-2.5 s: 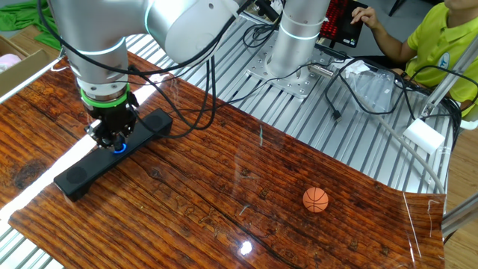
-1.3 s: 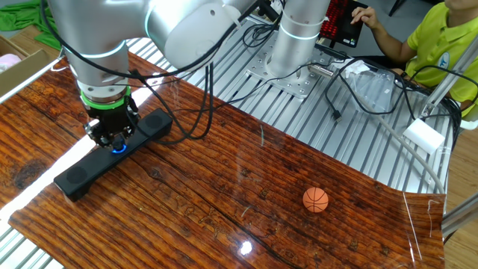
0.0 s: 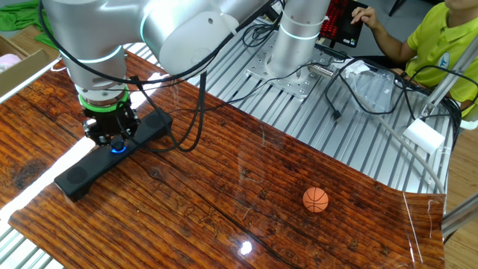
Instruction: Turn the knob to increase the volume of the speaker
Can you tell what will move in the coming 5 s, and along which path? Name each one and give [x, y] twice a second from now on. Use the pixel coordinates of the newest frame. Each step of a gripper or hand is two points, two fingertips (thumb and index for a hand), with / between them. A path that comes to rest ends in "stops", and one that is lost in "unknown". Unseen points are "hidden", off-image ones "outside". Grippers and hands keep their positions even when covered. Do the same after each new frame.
human hand: [362, 19]/[351, 23] [362, 19]/[351, 23] [362, 19]/[351, 23] [362, 19]/[351, 23] [362, 19]/[351, 23] [363, 19]/[352, 23] [363, 19]/[352, 22] [363, 18]/[352, 23] [366, 19]/[356, 22] [377, 24]/[373, 19] outside
gripper: [114, 146]/[123, 144] [114, 146]/[123, 144] [113, 146]/[123, 144] [113, 145]/[123, 144] [114, 145]/[124, 144] [114, 146]/[124, 144] [108, 146]/[129, 142] [108, 149]/[131, 140] [115, 152]/[135, 139] [122, 155]/[137, 138] [130, 156]/[137, 137]

